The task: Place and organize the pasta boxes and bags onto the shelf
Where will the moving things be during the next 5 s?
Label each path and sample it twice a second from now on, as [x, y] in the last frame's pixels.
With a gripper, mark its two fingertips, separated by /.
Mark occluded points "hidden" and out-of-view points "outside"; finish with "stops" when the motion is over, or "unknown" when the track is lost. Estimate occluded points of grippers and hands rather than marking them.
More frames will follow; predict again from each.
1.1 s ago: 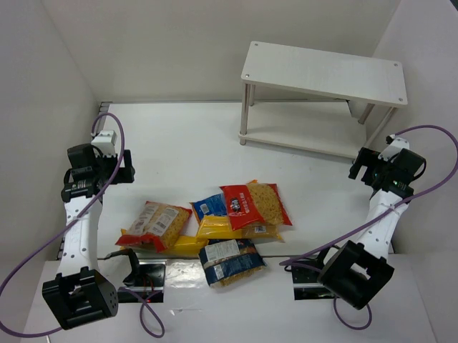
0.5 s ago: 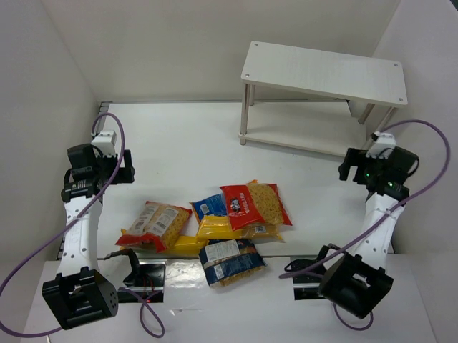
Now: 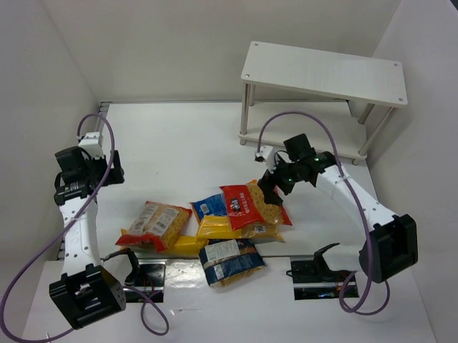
red bag of fusilli pasta: [255, 205] [255, 205] [255, 205] [254, 202] [250, 194] [260, 175] [272, 157] [291, 139] [310, 131] [298, 116] [288, 101]
robot's left gripper: [96, 173]/[122, 171] [88, 176]/[115, 172] [83, 178]/[110, 172] stops
robot's right gripper: [264, 201]/[275, 182] [254, 224]/[255, 198] [259, 220]/[261, 195] [253, 216]/[256, 192] [247, 192]/[248, 188] [264, 171]/[265, 168] [274, 153]/[275, 150] [290, 131]/[293, 128] [312, 132]/[315, 129] [300, 119]/[304, 116] [295, 91]/[300, 87]

